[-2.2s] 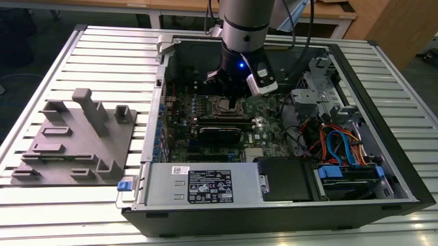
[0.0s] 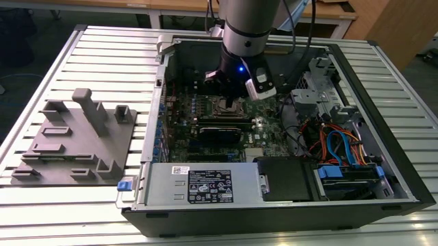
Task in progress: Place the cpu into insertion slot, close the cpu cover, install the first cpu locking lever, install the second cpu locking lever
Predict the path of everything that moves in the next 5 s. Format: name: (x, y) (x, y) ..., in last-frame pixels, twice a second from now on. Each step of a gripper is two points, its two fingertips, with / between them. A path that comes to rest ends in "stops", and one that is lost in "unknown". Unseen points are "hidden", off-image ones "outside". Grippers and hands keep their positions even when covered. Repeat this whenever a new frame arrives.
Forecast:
metal CPU locking lever: (234, 108) (233, 108) (231, 109) (230, 109) (230, 110) (228, 111) (227, 112) stops
gripper: (228, 109)/(228, 109) (227, 110)/(227, 110) (225, 112)/(225, 112) (224, 114)/(224, 114) (223, 115)/(223, 115) (219, 116)/(219, 116) (219, 116)/(219, 116) (218, 116)/(218, 116) stops

